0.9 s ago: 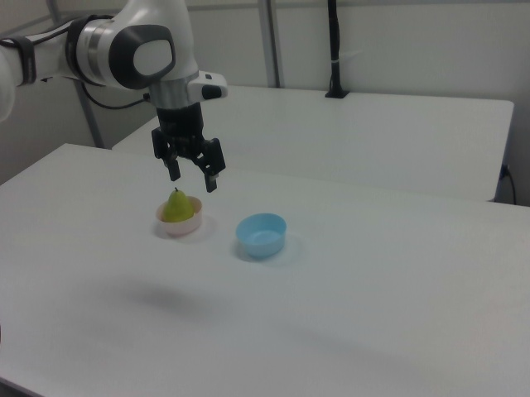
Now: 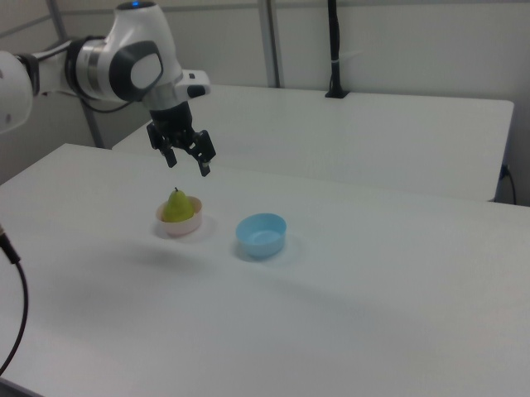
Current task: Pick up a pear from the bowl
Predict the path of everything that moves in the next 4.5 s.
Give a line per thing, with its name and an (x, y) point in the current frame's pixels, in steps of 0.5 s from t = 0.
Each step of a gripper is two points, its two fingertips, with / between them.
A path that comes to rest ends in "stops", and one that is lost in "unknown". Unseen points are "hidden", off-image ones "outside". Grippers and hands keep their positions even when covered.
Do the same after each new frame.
green pear: (177, 208) (177, 208) (177, 208) (179, 200) (181, 190) (182, 181) (188, 232) (190, 253) (191, 268) (192, 280)
gripper: (206, 174)/(175, 166) (191, 194)/(163, 189) (188, 206)/(160, 201) (189, 215)/(167, 211) (191, 195)/(169, 191) (196, 188)/(170, 184) (203, 239)/(175, 235) (209, 269)/(181, 267) (214, 262)/(178, 260) (208, 204)/(172, 201)

